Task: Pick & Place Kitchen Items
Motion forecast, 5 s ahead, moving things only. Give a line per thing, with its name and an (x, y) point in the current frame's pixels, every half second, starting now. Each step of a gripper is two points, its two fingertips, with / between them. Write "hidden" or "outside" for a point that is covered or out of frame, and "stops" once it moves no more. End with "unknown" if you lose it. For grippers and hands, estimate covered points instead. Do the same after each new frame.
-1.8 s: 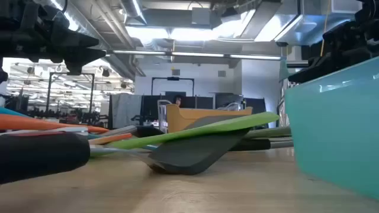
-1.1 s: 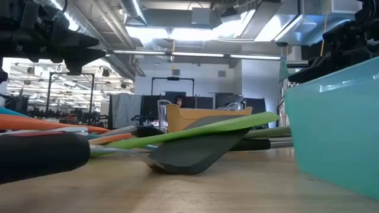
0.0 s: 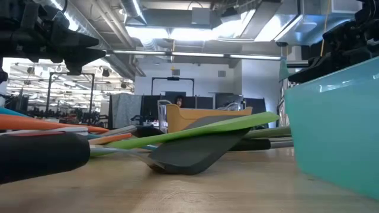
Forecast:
robot's left gripper: (104, 53)/(98, 42) (104, 53)/(98, 42) (104, 53)/(98, 42) (104, 53)/(98, 42) (104, 53)/(98, 42) (104, 53)/(98, 42) (104, 53)/(98, 42) (104, 53)/(98, 42) (98, 9)/outside outside outside

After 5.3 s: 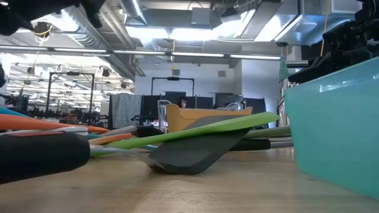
robot's right gripper: (286, 78)/(286, 78) (286, 78)/(286, 78) (286, 77)/(286, 77) (285, 74)/(285, 74) outside outside outside outside outside outside (295, 50)/(286, 62)

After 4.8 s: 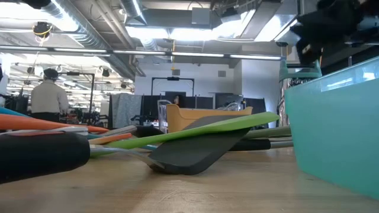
black slotted spatula: (285, 143) (285, 143) (285, 143) (282, 142) (272, 126) (246, 63) (247, 17) (241, 12) (236, 23) (231, 29) (226, 34)
robot's left gripper: outside outside outside outside outside outside outside (171, 3)/outside (193, 3)/outside (194, 6)/outside outside
robot's right gripper: (294, 20)/(287, 29) (318, 94)/(306, 103) (334, 145)/(319, 145) (319, 150)/(310, 148) (311, 135)/(306, 135) (267, 77)/(264, 77) (252, 15)/(254, 13) (242, 18)/(245, 14) (234, 33)/(237, 29) (233, 34)/(236, 30) (230, 36)/(233, 32)

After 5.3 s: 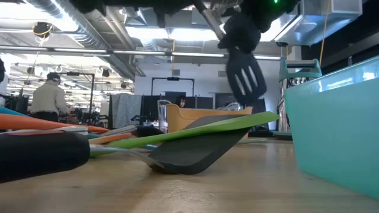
black slotted spatula: (223, 37) (230, 27) (249, 10) (257, 10) (257, 12) (261, 15) (296, 21) (326, 27) hidden hidden hidden
robot's right gripper: (217, 45)/(224, 37) outside outside outside outside outside outside outside outside outside outside

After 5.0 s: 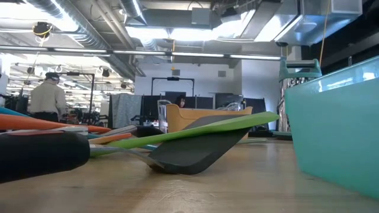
black slotted spatula: hidden (358, 15) (342, 43) (338, 50) stops
green silicone spatula: (189, 133) (189, 133) (189, 133) (189, 133) (189, 133) (189, 133) (189, 133) (189, 133) (188, 134) (184, 137) (182, 138)
teal plastic bin: (340, 127) (347, 128) (351, 127) stops
gray turner with black handle: (115, 151) (115, 151) (115, 151) (115, 151) (115, 151) (115, 151) (115, 151) (115, 151) (115, 149) (115, 144) (114, 138)
robot's left gripper: outside outside outside outside outside outside (161, 26)/(148, 3) (147, 99)/(138, 88) (149, 133)/(141, 130) (146, 152)/(138, 150) (140, 153)/(139, 152)

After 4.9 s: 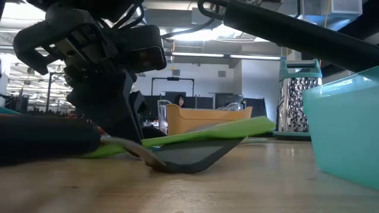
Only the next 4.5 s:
green silicone spatula: (182, 137) (184, 130) (202, 86) (218, 65) (229, 34) (228, 15) hidden hidden hidden hidden
gray turner with black handle: (115, 143) (113, 129) (114, 150) stops
utensil with orange and white handle: hidden (63, 133) (67, 126) (81, 159) (86, 164) stops
robot's left gripper: (139, 153)/(137, 152) (150, 137)/(149, 136) (174, 95)/(174, 94) (197, 80)/(197, 79) (216, 52)/(216, 51) outside outside outside outside outside

